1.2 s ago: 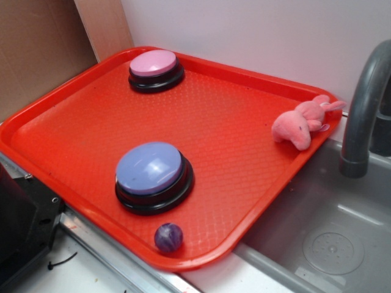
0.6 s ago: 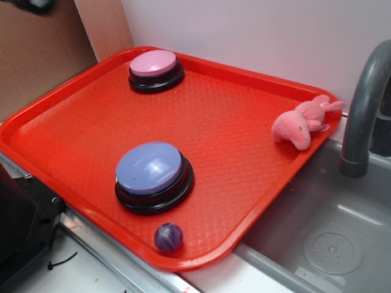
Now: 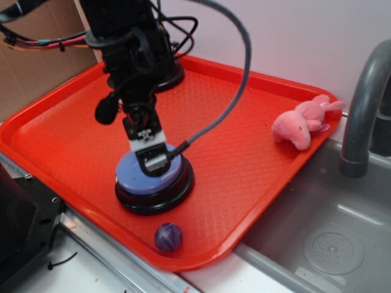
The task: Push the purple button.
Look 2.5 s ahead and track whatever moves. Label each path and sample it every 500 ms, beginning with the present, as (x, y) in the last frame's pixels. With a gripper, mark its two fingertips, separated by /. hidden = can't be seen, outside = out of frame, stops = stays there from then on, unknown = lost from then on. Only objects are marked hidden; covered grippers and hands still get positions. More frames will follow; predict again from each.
robot's right gripper: (152, 126)/(164, 163) (148, 141)/(158, 177) (156, 147)/(165, 183) (157, 114)/(170, 142) (153, 103)/(165, 131) (139, 86)/(153, 116)

